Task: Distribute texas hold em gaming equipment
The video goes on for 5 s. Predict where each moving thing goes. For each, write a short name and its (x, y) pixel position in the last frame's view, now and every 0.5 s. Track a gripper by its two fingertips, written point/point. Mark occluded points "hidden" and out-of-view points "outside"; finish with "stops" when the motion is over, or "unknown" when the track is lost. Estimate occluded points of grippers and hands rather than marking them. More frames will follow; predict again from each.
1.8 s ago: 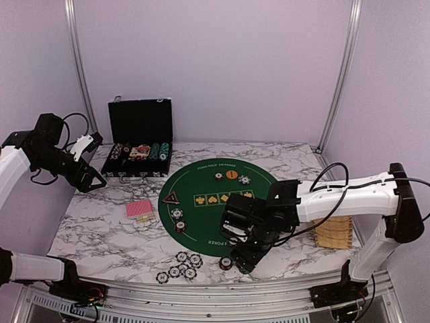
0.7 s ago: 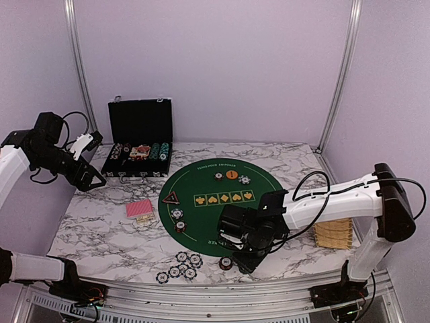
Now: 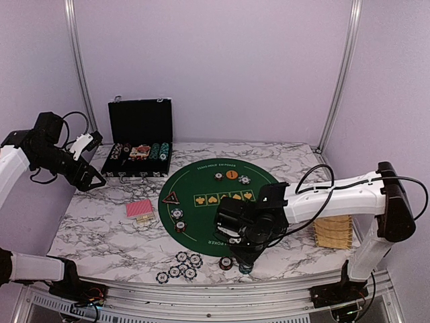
robot's right gripper: (240, 262)/(248, 254) (239, 226)/(247, 219) (247, 253)/(255, 245) (243, 224)/(252, 218) (244, 204)/(253, 199) (242, 219)/(250, 213) (202, 225)/(210, 218) (189, 241)/(196, 234) (187, 242)/(199, 231) (210, 233)/(223, 221) (241, 259)/(257, 244)

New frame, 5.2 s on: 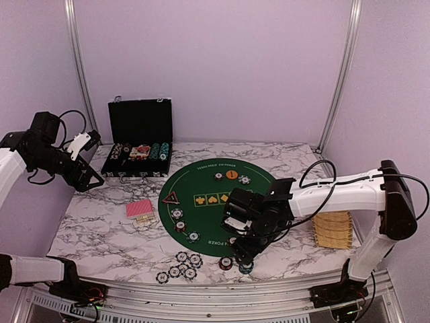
green poker chip: (246, 264) (246, 264) hidden hidden hidden hidden hidden (261, 179) stops
robot's left gripper: (88, 167)/(103, 182) (88, 167)/(103, 182) (88, 167)/(103, 182) (88, 167)/(103, 182) (88, 167)/(103, 182) (88, 167)/(103, 183) (96, 182)/(109, 197) (100, 186)/(112, 203) (107, 192)/(117, 210) (117, 200)/(126, 219) (122, 197)/(127, 219)
robot's right gripper: (237, 263)/(253, 249) (238, 269)/(252, 256) (239, 271)/(250, 260) (240, 271)/(248, 263) (241, 268)/(249, 260) (234, 218)/(243, 212) (249, 184)/(258, 181) (256, 182)/(264, 180) (254, 181)/(267, 179) (253, 171)/(275, 168) (233, 176)/(257, 172)

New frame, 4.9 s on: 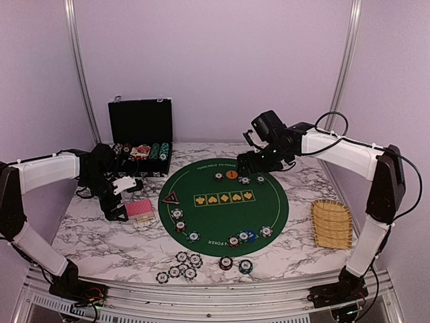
robot's left gripper: (120, 199)/(127, 220) (125, 200)/(128, 221) (128, 203)/(130, 224) (130, 202)/(133, 222) (130, 197)/(132, 219) (131, 199)/(131, 221) (132, 203)/(132, 224) (133, 203)/(133, 224) (133, 204)/(133, 224) (133, 204)/(133, 218) (132, 201)/(132, 215)
robot's right gripper: (238, 172)/(263, 168) (223, 177)/(249, 173) (218, 189)/(243, 184) (215, 192)/(241, 187) (215, 192)/(241, 187) (215, 192)/(240, 187) (215, 193)/(240, 188) (215, 194)/(240, 189) (214, 196)/(239, 191) (214, 200)/(239, 195) (213, 202)/(237, 198)

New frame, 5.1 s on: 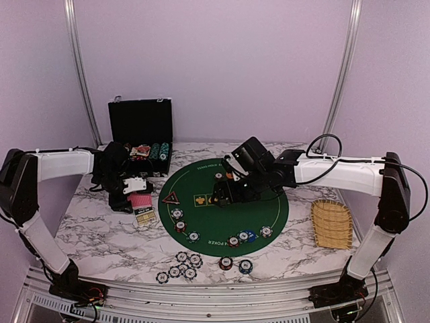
red-backed card deck: (139, 200) (152, 192) (161, 189) (165, 189) (166, 191) (165, 192) (165, 194) (165, 196) (167, 198) (169, 200) (168, 202)
red-backed playing card: (139, 199) (152, 191) (161, 188) (165, 189) (166, 190) (165, 191) (165, 193) (165, 196) (167, 197) (169, 199) (168, 202)
robot's left gripper: (131, 197)/(131, 212) (142, 188)/(143, 204) (157, 187)/(157, 204) (159, 187)/(159, 204) (159, 187)/(160, 205) (158, 188)/(158, 206) (159, 184)/(159, 211) (165, 191)/(163, 216) (165, 194)/(164, 211) stops
robot's right gripper: (211, 201)/(235, 198) (190, 189)/(210, 193) (178, 188)/(192, 198) (175, 193)/(186, 203) (171, 190)/(180, 202) (169, 189)/(172, 197) (169, 193)/(170, 196) (168, 194)/(169, 197) (167, 197)/(168, 200) (163, 196)/(167, 206) (160, 199)/(166, 209)

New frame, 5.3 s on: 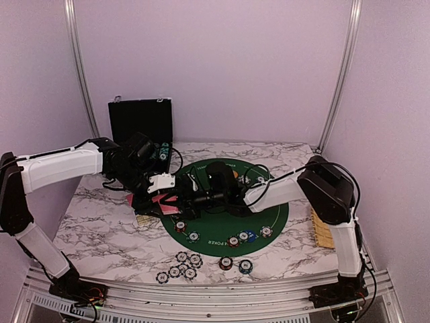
robot's right gripper: (161, 202)/(169, 212) (167, 202)/(173, 209) (170, 201)/(177, 209) (174, 202)/(179, 208) (177, 201)/(178, 203) (176, 200)/(178, 203) (176, 203)/(177, 205) (184, 207)/(184, 207) (177, 200)/(181, 206) (171, 204)/(174, 209) (169, 207)/(169, 207)

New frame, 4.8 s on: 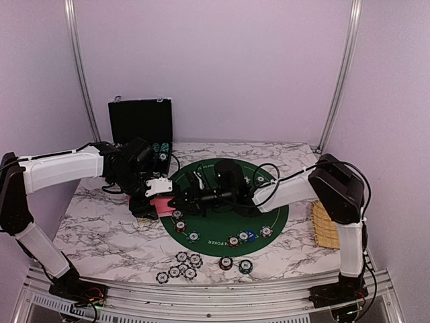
red-backed card deck: (163, 206) (159, 205) (156, 204) (152, 205) (152, 206) (152, 207) (153, 206) (158, 202) (161, 201) stops
red-backed playing card: (165, 205) (176, 200) (188, 195) (182, 192) (173, 195) (176, 201) stops
robot's left gripper: (156, 201)/(157, 218) (156, 201)/(156, 218) (153, 200)/(154, 217) (147, 200)/(148, 217) (147, 201)/(148, 218) (147, 203)/(148, 219) (148, 203)/(149, 219) (154, 198)/(155, 215) (156, 199)/(158, 215) stops
robot's right gripper: (168, 205)/(170, 207) (174, 208)/(174, 208) (196, 197)/(196, 197) (191, 193)/(191, 193) (180, 196)/(180, 196) (180, 196)/(189, 204) (189, 199)/(204, 210) (172, 200)/(183, 213) (163, 197)/(173, 210) (154, 199)/(164, 212) (155, 202)/(165, 215)

